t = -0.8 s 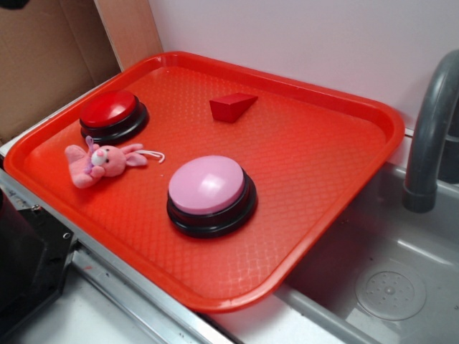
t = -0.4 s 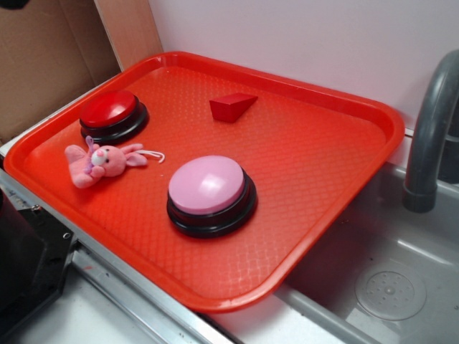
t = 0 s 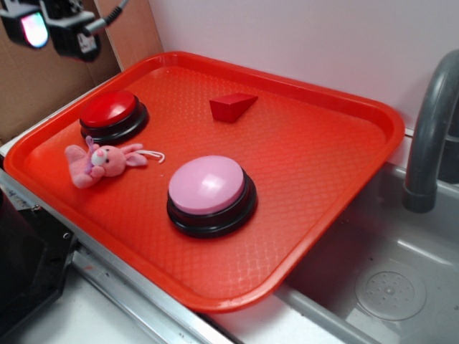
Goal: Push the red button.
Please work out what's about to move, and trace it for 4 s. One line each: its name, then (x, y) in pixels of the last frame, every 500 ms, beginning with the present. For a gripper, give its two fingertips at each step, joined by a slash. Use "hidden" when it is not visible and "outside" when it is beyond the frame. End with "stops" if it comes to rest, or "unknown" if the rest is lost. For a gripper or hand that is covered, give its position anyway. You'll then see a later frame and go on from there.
robot's right gripper: (46, 48)/(88, 56) (69, 81)/(115, 82) (93, 96)/(136, 101) (95, 99)/(136, 102) (54, 52)/(99, 54) (36, 42)/(83, 44) stops

